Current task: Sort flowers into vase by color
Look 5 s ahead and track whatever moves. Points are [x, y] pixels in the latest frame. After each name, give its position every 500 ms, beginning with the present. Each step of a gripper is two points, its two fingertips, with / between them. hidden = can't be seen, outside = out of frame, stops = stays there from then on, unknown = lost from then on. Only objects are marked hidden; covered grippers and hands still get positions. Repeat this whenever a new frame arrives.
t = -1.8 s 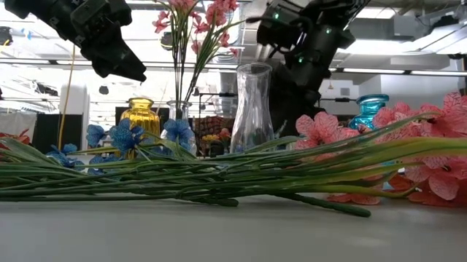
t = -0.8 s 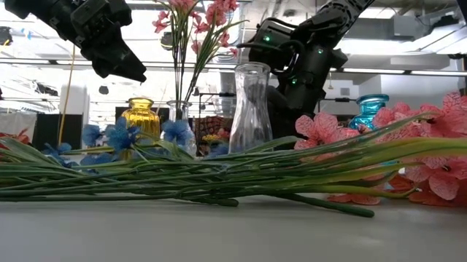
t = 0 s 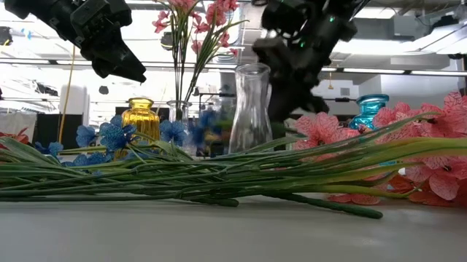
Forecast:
blue flower bunch: [250, 132] [274, 93] [298, 54] [312, 37] [314, 40] [315, 44] [319, 52] [328, 59] [343, 58] [352, 58] [355, 55]
robot's left gripper: [145, 79]/[144, 71] [145, 78]/[144, 71] [144, 79]/[145, 70] [144, 79]/[145, 70] [145, 78]/[145, 70] [145, 79]/[145, 70] [145, 79]/[145, 70] [144, 79]/[145, 70] [144, 79]/[145, 70] [132, 77]/[129, 61] [87, 73]/[80, 46]
robot's right gripper: [269, 120]/[270, 121] [283, 64]/[283, 64] [312, 35]/[313, 35] [327, 32]/[327, 33] [334, 44]/[334, 45] [337, 50]/[337, 52] [337, 50]/[338, 52] [342, 54]/[343, 61] [369, 35]/[364, 51] [376, 26]/[369, 44] [370, 34]/[363, 51]

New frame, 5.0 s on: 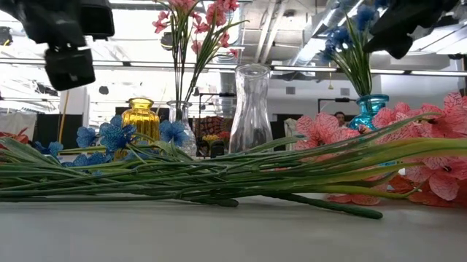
blue flower bunch: [355, 55] [353, 54] [350, 53] [347, 52] stops
orange-red flower bunch: [62, 169] [62, 169] [62, 169] [60, 171] [56, 167] [64, 133] [82, 86] [108, 48] [135, 11] [201, 6] hidden
blue flower bunch: [161, 162] [161, 162] [161, 162] [161, 162] [161, 161] [168, 143] [176, 124] [183, 143] [190, 162] stops
pink flower bunch: [314, 156] [314, 156] [314, 156] [315, 157] [315, 157] [318, 139] [322, 120] [327, 139] [332, 159] stops
pink flower bunch: [328, 173] [328, 173] [328, 173] [328, 174] [328, 175] [327, 164] [324, 154] [321, 180] [317, 205] stops
robot's left gripper: [87, 73]/[80, 46] [66, 92]/[47, 68] [59, 126]/[29, 116] [19, 187]/outside [6, 176]/outside outside outside outside [121, 4]/[120, 3] outside outside
robot's right gripper: [370, 34]/[363, 51] [356, 28]/[350, 46] [363, 7]/[356, 32] outside/[346, 26] outside/[337, 20] outside/[324, 11] outside outside outside outside outside/[304, 10]

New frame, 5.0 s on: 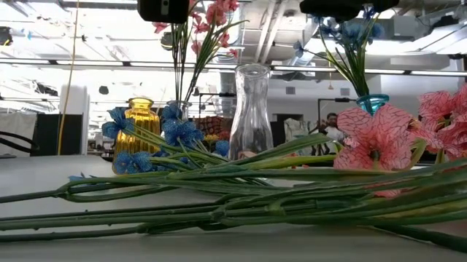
robot's right gripper: outside/[304, 10] [312, 3]/[310, 5] outside/[314, 0] outside outside outside outside outside outside outside outside

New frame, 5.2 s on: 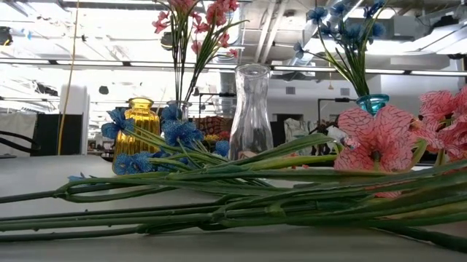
orange-red flower bunch: hidden hidden [258, 25] [254, 29] [240, 32] [234, 43] [232, 38] [230, 36] stops
blue flower bunch: [190, 162] [190, 162] [190, 162] [190, 162] [190, 162] [190, 162] [190, 162] [189, 162] [183, 164] [178, 167] [166, 172]
robot's left gripper: outside outside outside outside [241, 5]/[242, 4] [230, 28]/[233, 19] [180, 23]/[179, 4] [114, 50]/[130, 25] [172, 107]/[207, 78] [203, 152]/[236, 127] [166, 181]/[202, 164]

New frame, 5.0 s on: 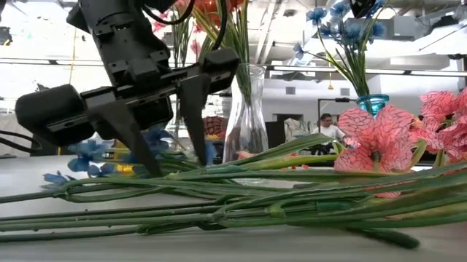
orange-red flower bunch: [228, 36] [228, 36] [228, 36] [228, 36] [228, 36] [228, 36] [228, 36] [231, 36] [236, 36] stops
blue flower bunch: [166, 172] [150, 176] [152, 166] [154, 149] [156, 115] [150, 76] [124, 40] [117, 13] hidden hidden hidden
pink flower bunch: [332, 159] [331, 159] [310, 151] [298, 160] [291, 164] stops
pink flower bunch: [317, 205] [317, 207] [310, 213] [310, 222] [310, 226] stops
robot's left gripper: [166, 181]/[202, 164] [163, 183]/[178, 177] [162, 182]/[163, 181] [178, 152]/[178, 152] [172, 105]/[172, 105] [152, 72]/[152, 72] [132, 28]/[132, 28] outside outside outside outside

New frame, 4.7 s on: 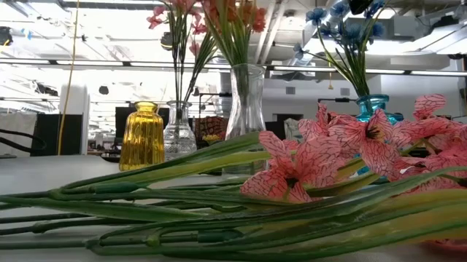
orange-red flower bunch: [235, 39] [238, 39] [241, 40] stops
blue flower bunch: hidden hidden [168, 10] [174, 8] hidden hidden hidden [325, 1] [328, 6] [329, 10] [323, 6]

